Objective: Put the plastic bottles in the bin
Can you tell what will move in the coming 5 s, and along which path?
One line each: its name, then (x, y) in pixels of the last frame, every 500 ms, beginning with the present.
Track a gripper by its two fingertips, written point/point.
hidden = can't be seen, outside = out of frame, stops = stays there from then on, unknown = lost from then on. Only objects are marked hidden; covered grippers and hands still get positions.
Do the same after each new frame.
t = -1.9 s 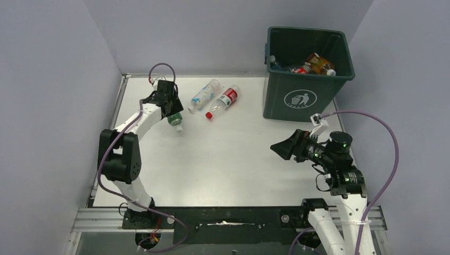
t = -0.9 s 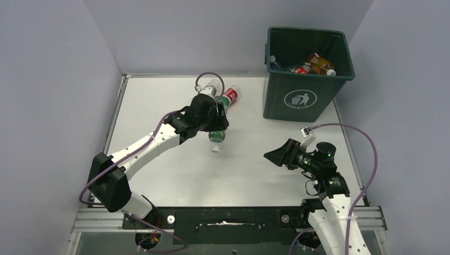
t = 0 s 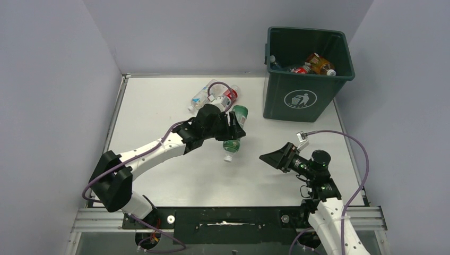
green plastic bottle: (235, 132) (240, 134) (245, 135) (248, 136) (251, 137) (250, 135) (250, 135) (243, 135) (242, 134) (241, 131) (244, 115)
robot's left gripper: (235, 134)/(244, 134) (239, 137)/(248, 136) (248, 138)/(257, 137) (253, 141)/(262, 140) (253, 141)/(261, 139) (250, 138)/(259, 137) (249, 139)/(261, 138) (240, 134)/(254, 132) (222, 121)/(237, 118) (193, 107)/(207, 102) (190, 112)/(205, 107)
robot's right gripper: (260, 157)/(265, 159) (259, 155)/(265, 157) (253, 156)/(258, 158) (243, 159)/(248, 160) (239, 160)/(244, 161) (238, 162)/(241, 163) (240, 163)/(242, 163) (242, 161)/(244, 161) (241, 160)/(244, 160) (241, 157)/(244, 157) (242, 144)/(246, 144)

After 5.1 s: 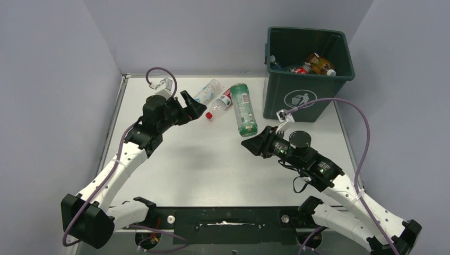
green plastic bottle: (244, 113) (260, 79) (286, 53) (295, 55) (287, 55) (279, 49) stops
red-label plastic bottle: (223, 102) (223, 102) (223, 102) (223, 102) (223, 102) (223, 102) (223, 102) (223, 102) (223, 101) (222, 99) (232, 98)
robot's left gripper: (191, 112)/(205, 107) (192, 116)/(206, 111) (192, 118)/(206, 113) (192, 120)/(206, 115) (193, 122)/(207, 117) (196, 123)/(211, 119) (201, 116)/(218, 117) (199, 115)/(214, 119) (204, 114)/(215, 117) (209, 114)/(214, 115) (217, 118)/(223, 119)
robot's right gripper: (243, 142)/(247, 142) (252, 114)/(256, 114) (279, 78)/(284, 79) (298, 69)/(305, 72) (309, 64)/(316, 70) (303, 85)/(311, 88) (295, 105)/(303, 108) (292, 114)/(301, 116) (292, 115)/(301, 117) (292, 114)/(301, 117) (290, 118)/(298, 121)

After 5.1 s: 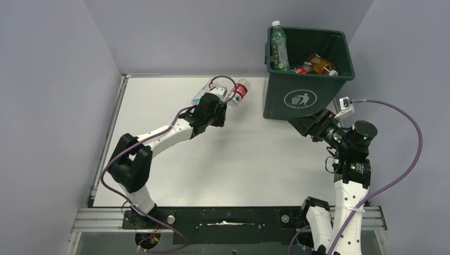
red-label plastic bottle: (235, 97) (245, 99) (250, 103) (254, 107) (260, 115) (262, 112) (274, 93) (302, 64) (324, 44) (323, 61) (322, 70)
robot's left gripper: (218, 117)/(223, 118) (226, 122)/(231, 123) (237, 131)/(241, 132) (245, 139)/(248, 140) (251, 149)/(254, 150) (249, 147)/(254, 149) (224, 119)/(233, 119) (204, 110)/(216, 108) (189, 98)/(202, 95) (188, 88)/(201, 87) (193, 94)/(206, 94)
robot's right gripper: (289, 119)/(298, 122) (277, 116)/(285, 119) (264, 108)/(273, 112) (259, 102)/(268, 106) (262, 102)/(272, 104) (264, 98)/(271, 100) (287, 72)/(294, 74) (332, 38)/(336, 44) (342, 23)/(346, 33) (331, 28)/(338, 40) (293, 60)/(305, 65)

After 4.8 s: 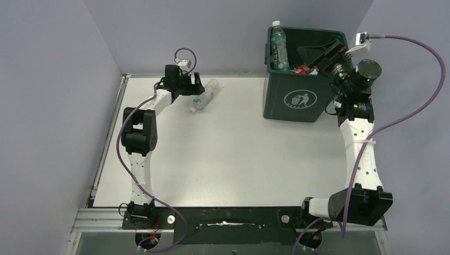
clear blue-label plastic bottle: (205, 96) (209, 99) (220, 112) (234, 127) (236, 143) (243, 145) (250, 145) (257, 145) (265, 130) (288, 85) (317, 49)
robot's left gripper: (191, 90)/(203, 90) (205, 101)/(215, 103) (213, 117)/(221, 118) (226, 137)/(235, 140) (231, 147)/(239, 151) (238, 153)/(245, 155) (249, 149)/(252, 151) (255, 153)/(257, 153) (259, 149)/(261, 150) (235, 138)/(242, 141) (224, 141)/(232, 144)
robot's right gripper: (300, 48)/(311, 55) (284, 83)/(296, 89) (281, 97)/(293, 102) (272, 132)/(285, 136) (272, 145)/(283, 150) (272, 138)/(281, 142) (269, 130)/(276, 134) (265, 127)/(270, 131) (265, 122)/(270, 124) (297, 68)/(305, 73) (332, 23)/(340, 29)

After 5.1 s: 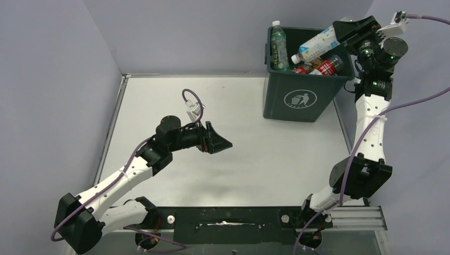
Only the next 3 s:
clear blue-label plastic bottle: (323, 42) (301, 67) stops
robot's left gripper: (223, 140)/(231, 144) (219, 140)/(229, 144) (204, 130)/(219, 131) (172, 129)/(188, 126) (147, 135)/(165, 133) (149, 132)/(166, 131) (145, 135)/(162, 133)
robot's right gripper: (335, 23)/(344, 30) (332, 26)/(346, 36) (317, 90)/(336, 95) (314, 128)/(333, 136) (309, 131)/(328, 138) (309, 130)/(328, 137) (303, 132)/(323, 136)

